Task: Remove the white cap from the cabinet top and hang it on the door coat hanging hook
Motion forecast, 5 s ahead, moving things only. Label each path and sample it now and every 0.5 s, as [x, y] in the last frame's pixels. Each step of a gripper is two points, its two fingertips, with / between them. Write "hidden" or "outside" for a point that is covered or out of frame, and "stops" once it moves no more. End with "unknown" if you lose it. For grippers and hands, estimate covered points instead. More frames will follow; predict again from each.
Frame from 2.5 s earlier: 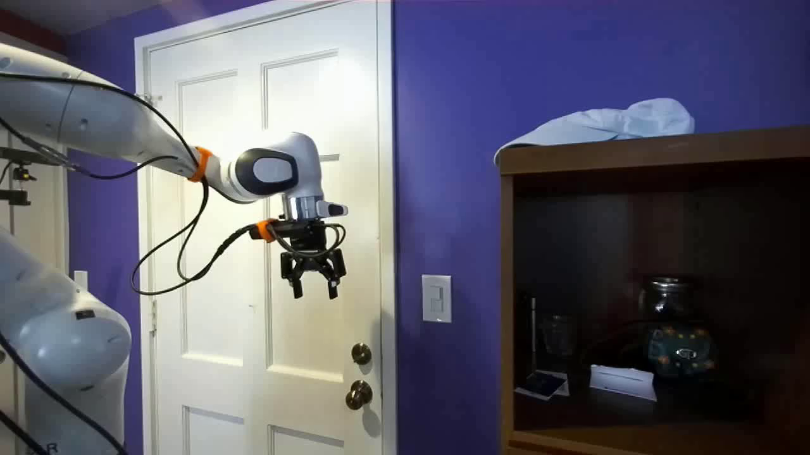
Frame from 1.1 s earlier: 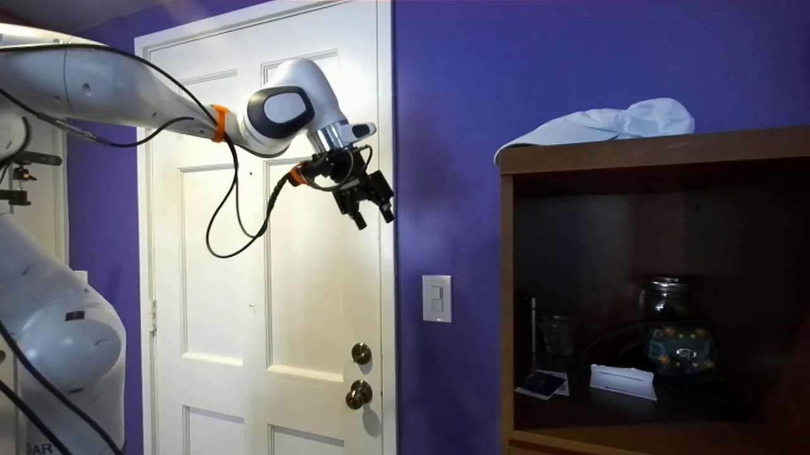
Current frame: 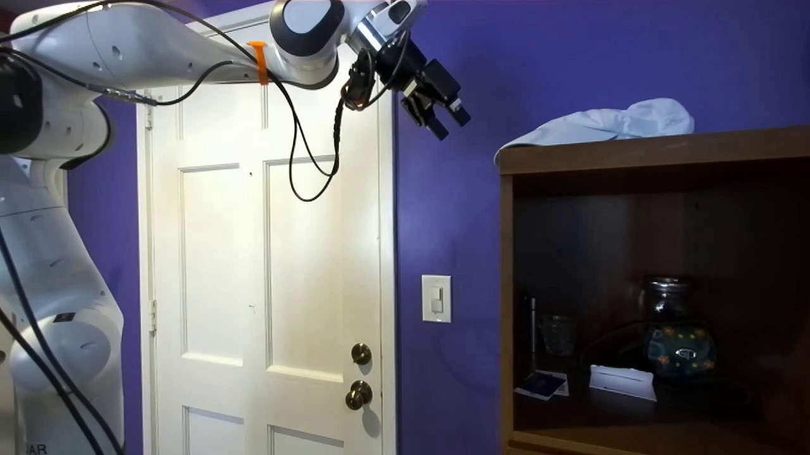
white baseball cap: [602, 128] [602, 128] [602, 128] [602, 128] [602, 128] [602, 128] [602, 128] [600, 128] [589, 132] [568, 135] [524, 138]
gripper: [466, 122]/[446, 136] [478, 120]/[458, 135] [513, 98]/[489, 114] [556, 86]/[528, 106] [564, 90]/[534, 110] [585, 88]/[549, 109] [598, 109]/[560, 120] [604, 120]/[574, 126] [593, 131]/[584, 132] [565, 135]/[564, 136] [528, 129]/[527, 129]

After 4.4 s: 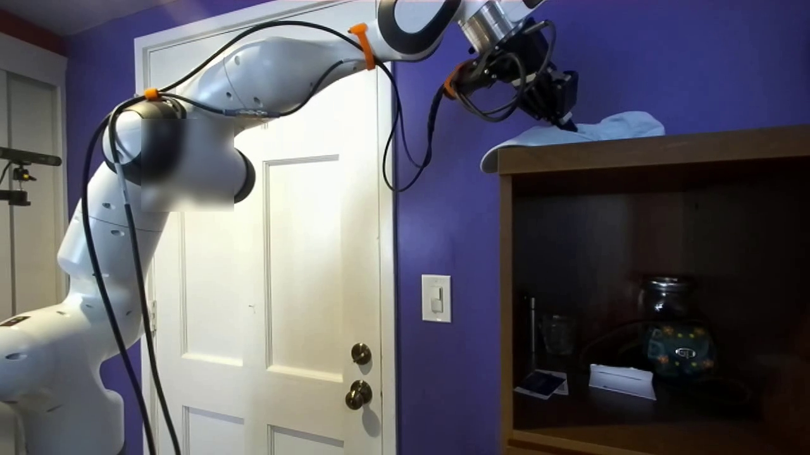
white baseball cap: [576, 134] [535, 138] [480, 139] [434, 152] [383, 179] [344, 207] [325, 227] [323, 229] [308, 235] [286, 251] [267, 264]
gripper: [571, 135]/[570, 135] [538, 131]/[537, 131] [488, 124]/[487, 124] [444, 130]/[443, 130] [394, 160]/[393, 159] [356, 191]/[355, 190] [340, 212]/[339, 211] [339, 212]/[339, 211] [324, 220]/[323, 219] [297, 235]/[296, 235] [277, 252]/[276, 251]

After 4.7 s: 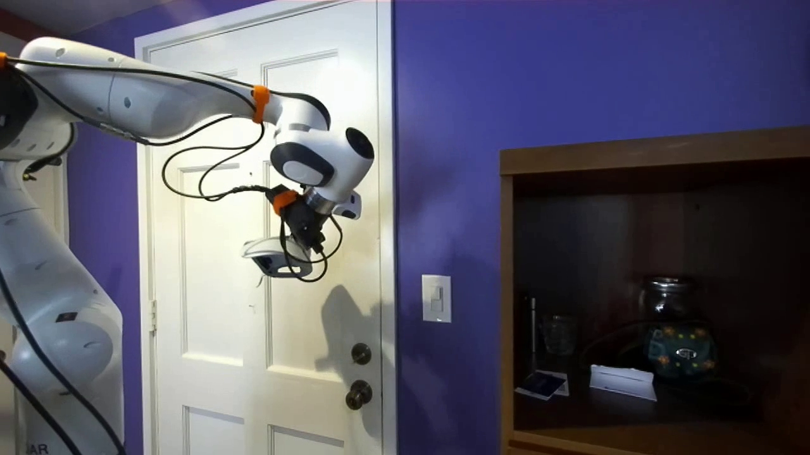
white baseball cap: [278, 257] [262, 268] [253, 277] [253, 287] [251, 303] [253, 314] [257, 325] [261, 333] [254, 320] [245, 300] [237, 290]
gripper: [292, 243]/[291, 242] [269, 256]/[268, 255] [262, 262]/[261, 262] [261, 271]/[260, 270] [254, 281]/[253, 280] [250, 290]/[249, 289] [257, 311]/[256, 310] [260, 320]/[259, 319] [250, 300]/[250, 299] [245, 278]/[244, 278] [227, 264]/[226, 264]

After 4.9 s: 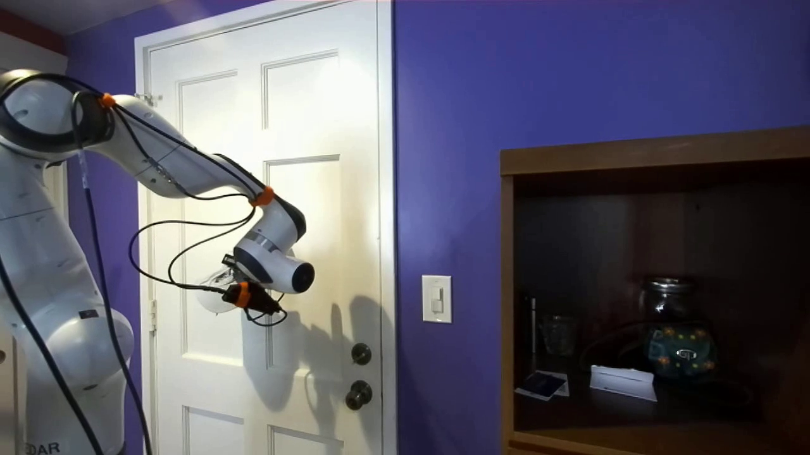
white baseball cap: [235, 288] [247, 301] [259, 314] [267, 324] [262, 322] [256, 320] [248, 313] [233, 292] [247, 291] stops
gripper: [229, 265]/[228, 265] [230, 278]/[229, 278] [243, 295]/[243, 295] [266, 311]/[265, 311] [274, 322]/[273, 322] [267, 320]/[266, 320] [246, 295]/[245, 294] [228, 273]/[227, 272] [242, 272]/[241, 271] [247, 266]/[247, 266] [247, 275]/[246, 275]

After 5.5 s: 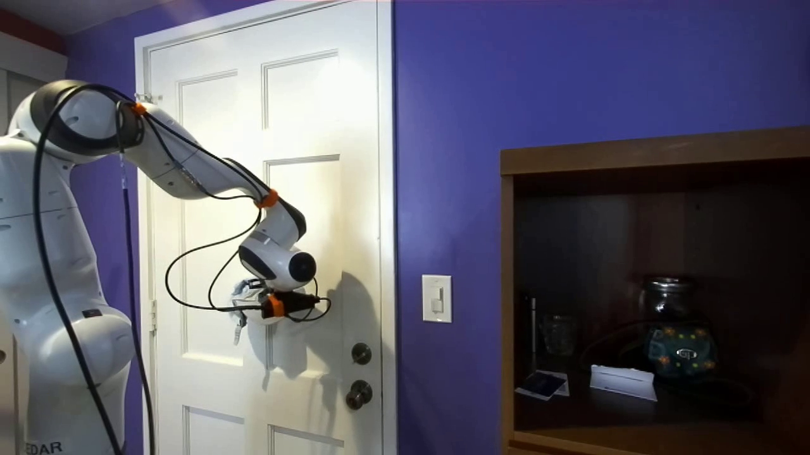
white baseball cap: [263, 302] [272, 308] [281, 321] [281, 328] [267, 313] [256, 290] [263, 278] [262, 280] [263, 292] [274, 309] [277, 318]
gripper: [263, 285]/[262, 285] [279, 294]/[278, 294] [282, 305]/[281, 305] [278, 313]/[277, 313] [260, 300]/[259, 300] [250, 270]/[249, 270] [259, 261]/[258, 261] [256, 261]/[255, 261] [259, 272]/[258, 272] [270, 289]/[269, 290] [280, 305]/[279, 305]

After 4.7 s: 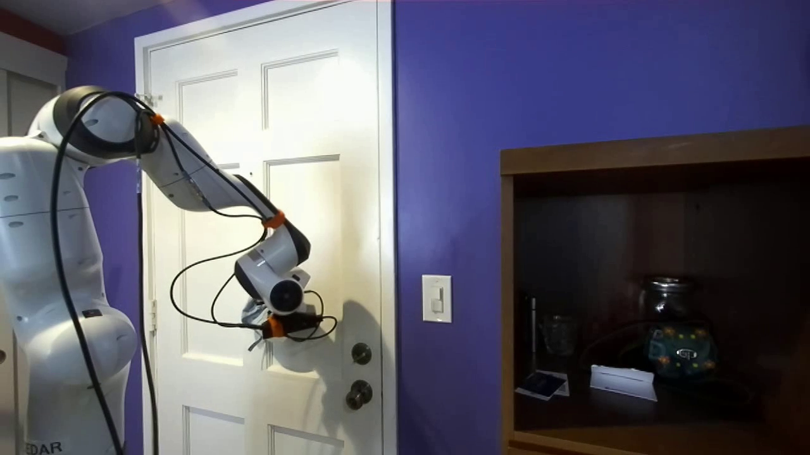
white baseball cap: [277, 313] [277, 322] [277, 330] [276, 337] [273, 343] [270, 348] [267, 353] [254, 355] stops
gripper: [275, 297]/[274, 298] [282, 311]/[282, 311] [282, 319]/[282, 320] [282, 326]/[281, 326] [282, 334]/[281, 334] [282, 340]/[277, 338] [290, 344]/[271, 337] [284, 341]/[261, 327] [275, 334]/[252, 319] [269, 323]/[243, 307] [267, 307]/[241, 290]

